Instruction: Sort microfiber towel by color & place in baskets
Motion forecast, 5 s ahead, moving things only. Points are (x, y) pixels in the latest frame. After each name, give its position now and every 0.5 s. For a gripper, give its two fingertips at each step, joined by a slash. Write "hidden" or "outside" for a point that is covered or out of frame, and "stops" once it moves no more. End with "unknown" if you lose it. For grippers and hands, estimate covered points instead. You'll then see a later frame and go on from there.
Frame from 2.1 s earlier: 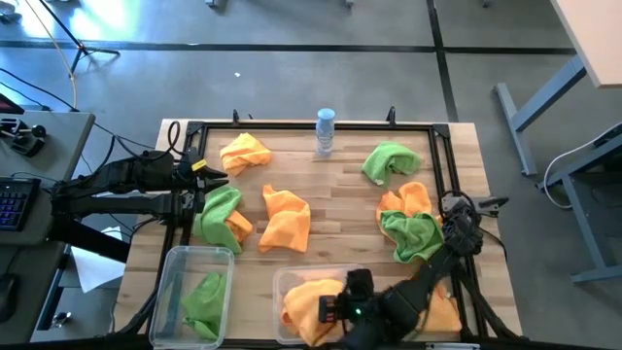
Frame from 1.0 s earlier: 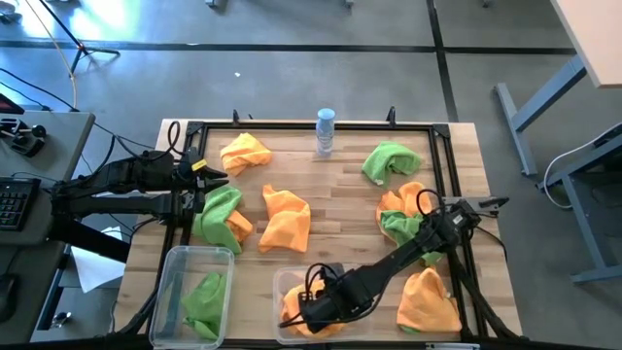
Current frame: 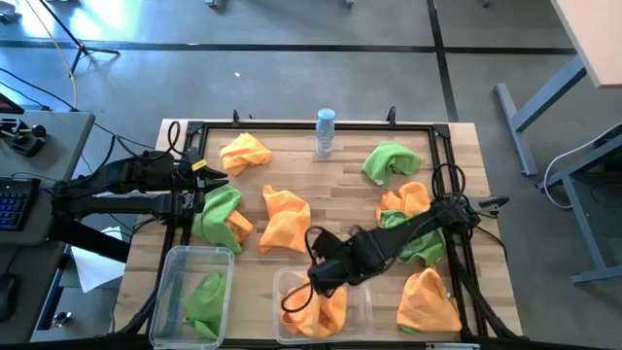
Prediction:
robot's left gripper: (228, 176)/(229, 181) (228, 176)/(229, 181) (228, 176)/(229, 180) (229, 167)/(231, 171) (238, 166)/(244, 173) (242, 152)/(254, 158) (237, 158)/(249, 164) (232, 157)/(241, 162) (232, 163)/(232, 163) (243, 149)/(243, 149) (247, 157)/(249, 158)
robot's right gripper: (332, 260)/(333, 259) (347, 236)/(347, 236) (366, 221)/(366, 221) (384, 197)/(384, 197) (380, 189)/(380, 189) (382, 184)/(382, 184) stops

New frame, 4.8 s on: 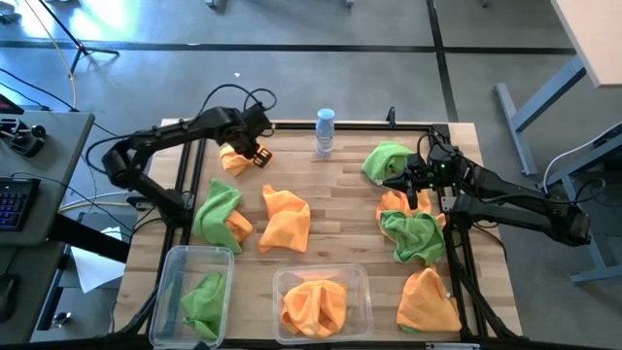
orange microfiber towel: (245, 155) (245, 155) (245, 155) (245, 154) (245, 154) (245, 153) (260, 160) (279, 170) (298, 179) (309, 223) (318, 276)
robot's left gripper: (251, 153)/(252, 153) (249, 158)/(250, 159) (239, 172)/(240, 172) (232, 171)/(242, 170) (231, 179)/(241, 176) (231, 169)/(236, 167) (245, 170)/(245, 170) (252, 159)/(252, 159) (284, 165)/(284, 165) (313, 208)/(313, 208) (316, 269)/(316, 269)

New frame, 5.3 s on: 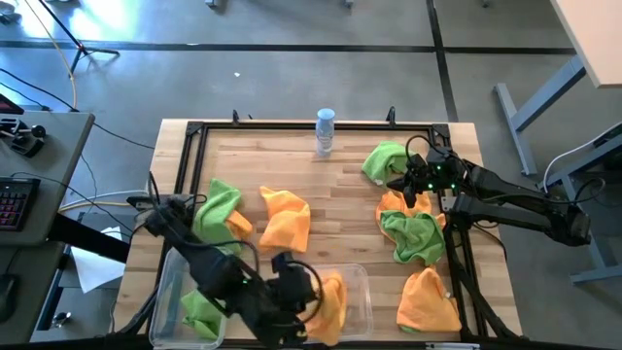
robot's left gripper: (319, 295)/(319, 295) (339, 303)/(339, 303) (338, 299)/(338, 299) (331, 275)/(333, 283) (306, 239)/(310, 247) (314, 220)/(314, 220) (331, 216)/(331, 216) (318, 203)/(318, 203) (288, 188)/(288, 188) (280, 195)/(280, 195) (279, 196)/(279, 196)
robot's right gripper: (387, 185)/(387, 185) (387, 186)/(387, 186) (391, 191)/(391, 191) (391, 191)/(391, 191) (391, 191)/(391, 191) (388, 189)/(388, 189) (388, 189)/(388, 189) (389, 173)/(389, 173) (398, 145)/(398, 145) (396, 149)/(399, 148) (389, 156)/(401, 152)

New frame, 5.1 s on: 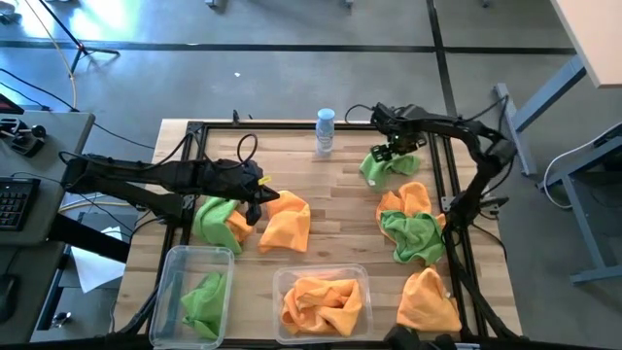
green microfiber towel: (388, 166) (388, 161) (389, 155) (361, 170) (324, 186) (307, 188) (304, 190) (293, 188) (265, 201) (232, 248) (202, 309)
robot's left gripper: (279, 196)/(279, 196) (280, 196)/(280, 196) (287, 184)/(287, 185) (291, 164)/(294, 177) (310, 161)/(314, 180) (321, 170)/(324, 189) (321, 177)/(321, 180) (308, 181)/(308, 182) (283, 187)/(283, 188) (233, 244)/(233, 245) (208, 292)/(208, 292)
robot's right gripper: (388, 159)/(401, 154) (392, 161)/(394, 160) (401, 145)/(402, 145) (378, 161)/(378, 161) (327, 181)/(327, 181) (318, 175)/(318, 175) (318, 174)/(319, 172) (337, 186)/(340, 180) (364, 209)/(364, 209) (383, 216)/(383, 216) (383, 219)/(383, 219)

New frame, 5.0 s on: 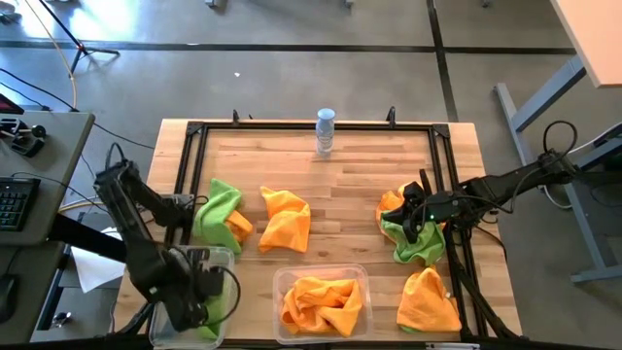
green microfiber towel: (202, 309) (202, 309) (199, 303) (196, 297) (189, 296) (185, 296) (185, 296) (185, 294) (189, 293) (195, 292) (197, 292)
robot's left gripper: (208, 292)/(208, 292) (216, 295)/(216, 296) (212, 289)/(212, 293) (207, 287)/(208, 297) (198, 288)/(198, 299) (200, 291)/(201, 302) (196, 290)/(197, 302) (196, 279)/(198, 294) (191, 276)/(194, 295) (195, 266)/(198, 286) (196, 272)/(199, 292)
robot's right gripper: (383, 219)/(383, 219) (383, 219)/(383, 219) (382, 217)/(382, 217) (381, 211)/(381, 211) (381, 211)/(381, 211) (381, 211)/(381, 211) (381, 204)/(381, 204) stops

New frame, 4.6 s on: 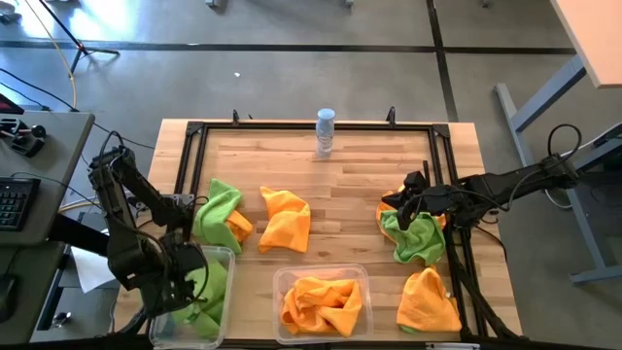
orange microfiber towel: (407, 208) (407, 208) (407, 208) (407, 208) (407, 208) (407, 208) (407, 208) (404, 207) (396, 190) (387, 165) (382, 158)
green microfiber towel: (413, 235) (413, 235) (413, 235) (413, 235) (413, 235) (413, 235) (413, 235) (412, 233) (406, 221) (394, 209) (386, 211)
robot's left gripper: (192, 262)/(196, 281) (199, 271)/(201, 291) (216, 250)/(220, 269) (239, 191)/(250, 208) (258, 183)/(265, 201) (262, 172)/(266, 191) stops
robot's right gripper: (381, 200)/(382, 200) (383, 200)/(383, 200) (383, 202)/(383, 202) (380, 209)/(380, 209) (395, 206)/(395, 206) (406, 201)/(409, 201) (398, 200)/(413, 201) (401, 207)/(414, 208) (394, 184)/(395, 184) (393, 149)/(393, 149) (387, 147)/(387, 147)

